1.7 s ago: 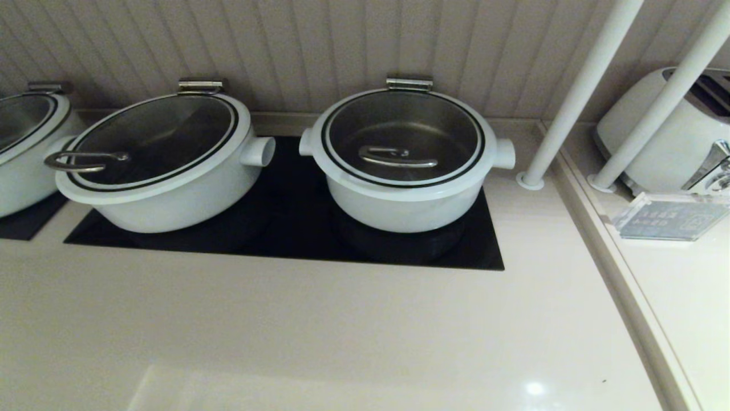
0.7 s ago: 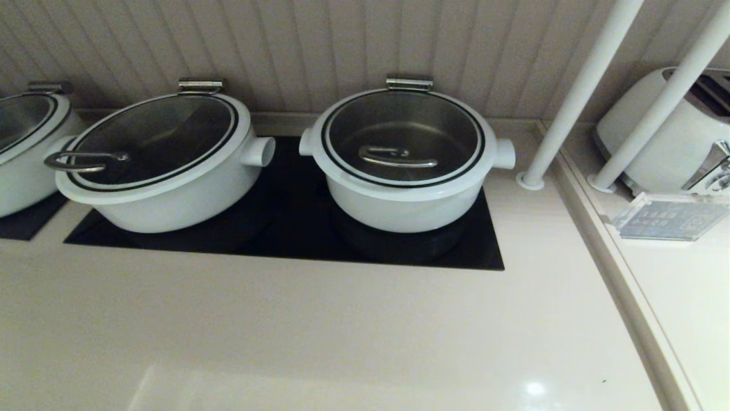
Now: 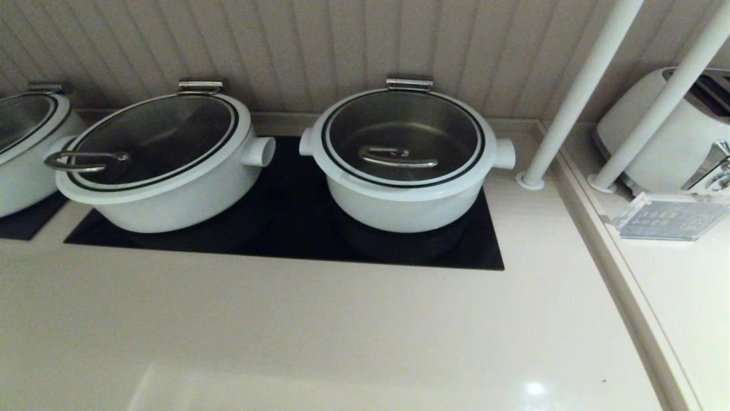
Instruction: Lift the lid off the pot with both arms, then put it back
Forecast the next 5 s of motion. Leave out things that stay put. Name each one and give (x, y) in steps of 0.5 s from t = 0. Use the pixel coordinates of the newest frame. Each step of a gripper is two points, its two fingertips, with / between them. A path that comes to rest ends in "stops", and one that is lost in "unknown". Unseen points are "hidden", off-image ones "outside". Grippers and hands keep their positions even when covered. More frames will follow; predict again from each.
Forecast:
robot's left gripper: outside outside (102, 201)/(104, 203) (197, 197)/(198, 198) (276, 203)/(277, 204) (338, 202)/(340, 203) (362, 201)/(363, 202) (373, 181)/(375, 182) (380, 168)/(382, 169) (383, 171)/(385, 172) (383, 160)/(385, 162)

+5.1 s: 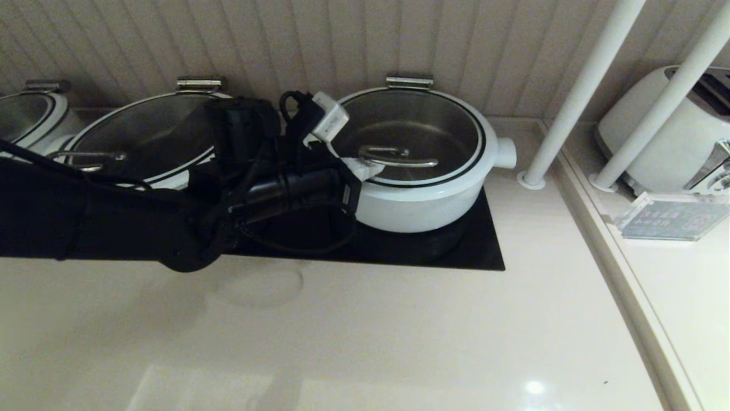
glass pot lid with white rim: (404, 140) (404, 138) (405, 135) (405, 132) (406, 129) stops
robot's left gripper: (384, 161)/(385, 161) (383, 144)/(384, 145) (384, 130)/(385, 131) (383, 111)/(385, 112) (384, 113)/(385, 114) (386, 116)/(387, 117) (394, 105)/(396, 106) stops
robot's right gripper: outside outside outside outside outside (632, 230)/(634, 229) (550, 214)/(552, 213) (485, 195)/(486, 194) (456, 188)/(458, 187) (453, 158)/(455, 157) (452, 159)/(454, 158)

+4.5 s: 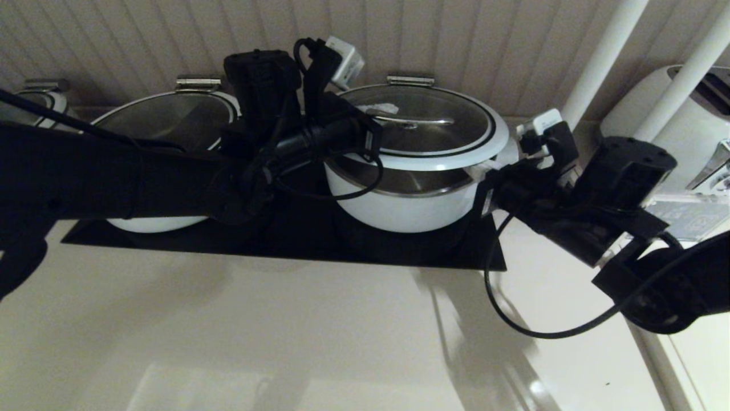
robot's left gripper: (399, 105)/(400, 106) (398, 105)/(400, 106) (398, 105)/(400, 106) (398, 105)/(399, 106) (394, 102)/(395, 103) (371, 117)/(373, 118) (333, 126)/(334, 127) (313, 160)/(315, 161) (328, 181)/(330, 182) (345, 169)/(347, 170) (357, 143)/(358, 144)
robot's right gripper: (453, 159)/(455, 158) (452, 159)/(454, 158) (455, 149)/(457, 148) (458, 142)/(460, 141) (460, 140)/(462, 139) (461, 139)/(462, 139) stops

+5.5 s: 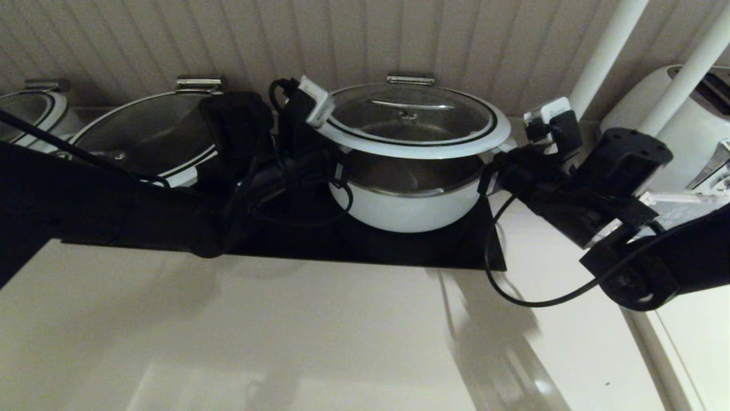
robot's right gripper: (464, 139)/(466, 138) (483, 163)/(485, 162) (535, 188)/(537, 187) (599, 260)/(601, 258) (698, 379)/(701, 377) outside outside outside outside outside outside

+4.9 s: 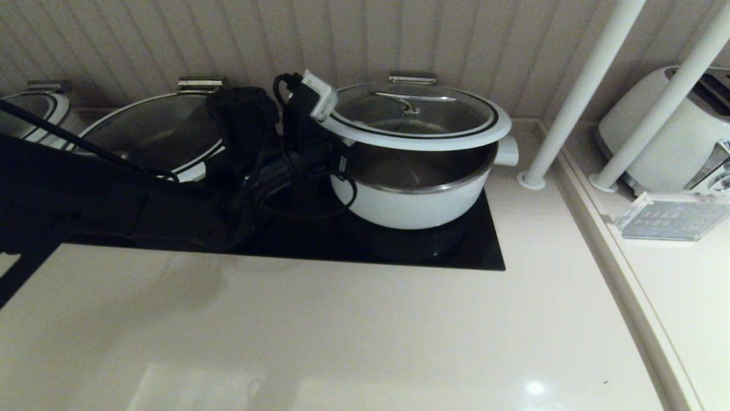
glass pot lid with white rim: (411, 116) (411, 116) (411, 116) (411, 115) (411, 109) (412, 92) (413, 77) (415, 56) (416, 41) (417, 29) (419, 16)
robot's left gripper: (366, 124)/(367, 125) (366, 123)/(368, 124) (366, 123)/(368, 124) (366, 123)/(368, 124) (365, 116)/(367, 117) (362, 89)/(364, 90) (361, 70)/(362, 71) (360, 43)/(361, 44) (358, 9)/(360, 10) outside outside

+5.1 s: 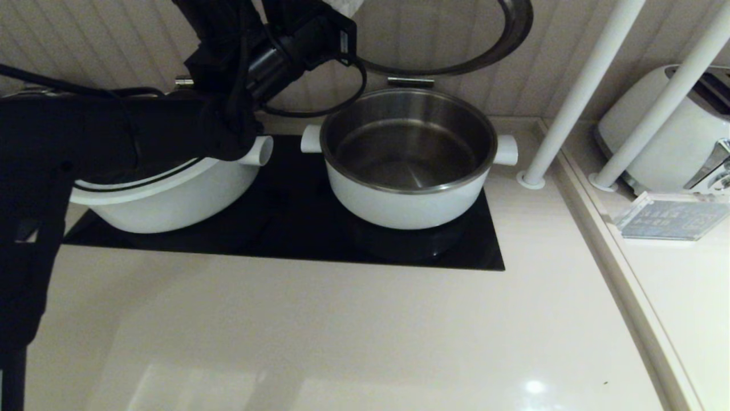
robot's left gripper: outside outside outside outside outside outside/(315, 1) outside outside outside outside outside

